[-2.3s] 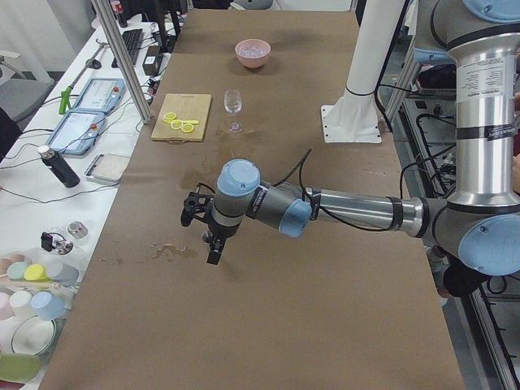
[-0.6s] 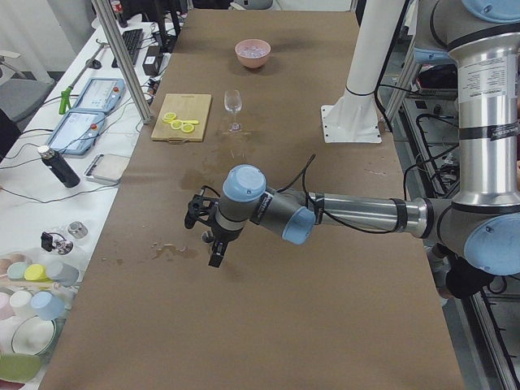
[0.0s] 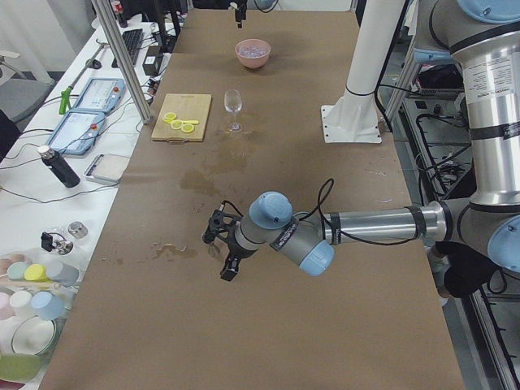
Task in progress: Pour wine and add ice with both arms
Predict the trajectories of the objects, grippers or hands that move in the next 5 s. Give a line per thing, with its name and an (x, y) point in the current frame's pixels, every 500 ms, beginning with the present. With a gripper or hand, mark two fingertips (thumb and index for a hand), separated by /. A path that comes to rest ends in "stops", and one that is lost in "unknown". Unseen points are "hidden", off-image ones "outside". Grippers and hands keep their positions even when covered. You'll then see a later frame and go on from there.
robot's left gripper: (224, 274)/(233, 247) (230, 278)/(239, 251) (230, 275)/(237, 249) (229, 265)/(236, 241) (228, 256)/(234, 233) (218, 256)/(225, 233) (214, 255)/(220, 233) (212, 257)/(219, 235) (214, 252)/(221, 231) (211, 252)/(218, 231) (208, 254)/(214, 233)
robot's right gripper: (241, 32)/(244, 24) (242, 43)/(245, 35) (246, 48)/(249, 39) (251, 51)/(255, 43) (257, 55)/(259, 47) (258, 56)/(261, 48) (259, 57)/(261, 49) stops

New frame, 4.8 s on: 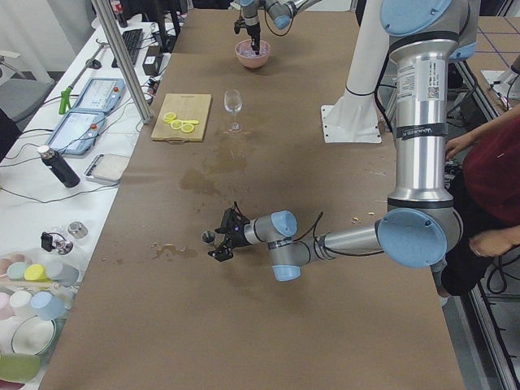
steel jigger: (211, 244) (211, 244) (211, 244) (211, 243) (210, 240) (209, 237) (206, 230) (198, 185) (201, 146) (208, 124) (214, 111)
clear ice cube: (258, 54) (255, 51) (252, 47) (249, 41) (245, 36) (241, 31) (239, 27) (238, 24) (238, 20) stops
hand on the right: (471, 240)/(472, 248) (458, 215)/(456, 221) (451, 203)/(451, 211) (459, 218)/(464, 233) (457, 217)/(462, 229) (456, 215)/(460, 226) (458, 217)/(461, 228) (468, 203)/(468, 211) (464, 197)/(463, 204) stops
robot's left gripper: (209, 254)/(216, 233) (207, 254)/(213, 235) (206, 252)/(211, 237) (206, 250)/(210, 239) (206, 249)/(209, 241) (207, 246)/(209, 241) (204, 233)/(205, 229) (196, 196)/(198, 191) (195, 152)/(197, 147) (209, 125)/(211, 121) (214, 110)/(216, 106)
robot's right gripper: (259, 56)/(259, 53) (257, 53)/(258, 50) (253, 49)/(254, 45) (250, 44)/(251, 41) (243, 38)/(245, 36) (240, 34)/(241, 32) (240, 30)/(241, 27) (239, 27)/(241, 24) (238, 22)/(240, 19) stops

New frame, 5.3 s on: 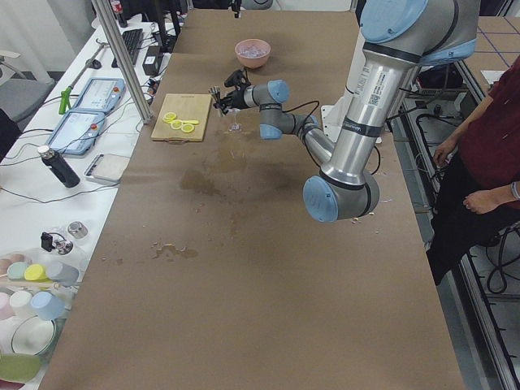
robot's left gripper: (214, 106)/(217, 103) (218, 99)/(221, 98) (218, 99)/(222, 98) (217, 100)/(220, 100) (216, 100)/(219, 101) (214, 101)/(217, 102) (215, 101)/(218, 102) (217, 99)/(220, 102) (216, 97)/(219, 100) stops

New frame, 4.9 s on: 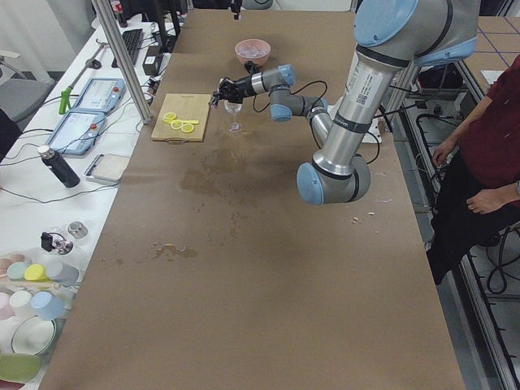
steel jigger: (219, 93) (219, 92) (220, 90) (220, 89) (221, 85) (218, 87) (206, 108) (195, 129) (195, 161) (197, 192) (199, 215)
clear ice cube: (236, 19) (235, 21) (233, 23) (232, 26) (226, 30) (221, 35) (218, 47) (215, 58) (217, 68) (220, 78) (223, 86)
hand on the right: (468, 200)/(469, 207) (469, 200)/(469, 207) (469, 200)/(469, 207) (470, 200)/(470, 207) (470, 200)/(470, 207) (470, 200)/(470, 207) (469, 200)/(470, 207) (469, 200)/(470, 207) (467, 195)/(467, 202) (464, 190)/(464, 197) (463, 187)/(462, 194)
robot's left gripper: (213, 96)/(216, 99) (213, 95)/(215, 98) (214, 93)/(216, 97) (215, 88)/(217, 93) (216, 85)/(218, 90) (218, 81)/(220, 84) (207, 98)/(211, 100) (192, 129)/(196, 129) (182, 166)/(186, 164) (188, 208)/(191, 204) (195, 221)/(198, 217)
robot's right gripper: (237, 21)/(239, 19) (236, 23)/(238, 20) (236, 25)/(237, 22) (233, 29)/(235, 26) (228, 32)/(229, 29) (221, 35)/(222, 33) (216, 43)/(217, 40) (215, 59)/(216, 55) (216, 75)/(216, 71) (221, 84)/(221, 80) (224, 89)/(224, 85)

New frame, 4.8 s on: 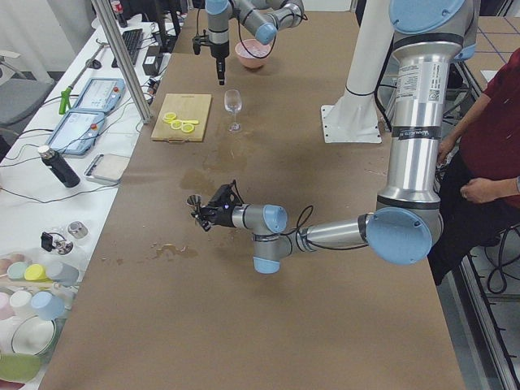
steel jigger: (197, 210) (201, 221) (205, 230) (207, 231) (209, 233) (212, 235) (214, 237) stops
clear ice cube: (222, 84) (225, 88) (228, 93) (230, 99) (232, 104) stops
hand on the right: (463, 187)/(462, 194) outside outside outside outside outside outside (494, 220)/(492, 228) outside outside outside
robot's left gripper: (193, 216)/(196, 212) (197, 229)/(200, 225) (202, 235)/(205, 230) (207, 239)/(209, 235) (208, 239)/(211, 234) (208, 239)/(211, 233) (207, 241)/(214, 228) (216, 246)/(227, 226) (225, 251)/(235, 228) (202, 246)/(210, 219) (184, 236)/(193, 209)
robot's right gripper: (223, 87)/(223, 83) (226, 91)/(226, 87) (229, 95)/(228, 91) (229, 95)/(229, 91) (229, 96)/(229, 88) (220, 83)/(221, 73) (213, 53)/(214, 44) (221, 25)/(219, 17) (234, 12)/(233, 4) (242, 10)/(243, 3) (244, 10)/(245, 3)

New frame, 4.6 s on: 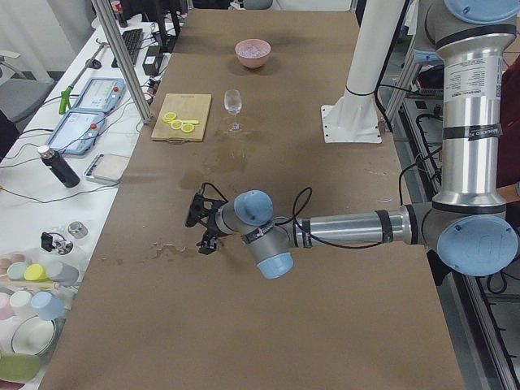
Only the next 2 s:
robot's left gripper: (195, 244)/(203, 217) (185, 236)/(193, 208) (193, 245)/(199, 216) (178, 252)/(189, 224) (173, 273)/(185, 244)

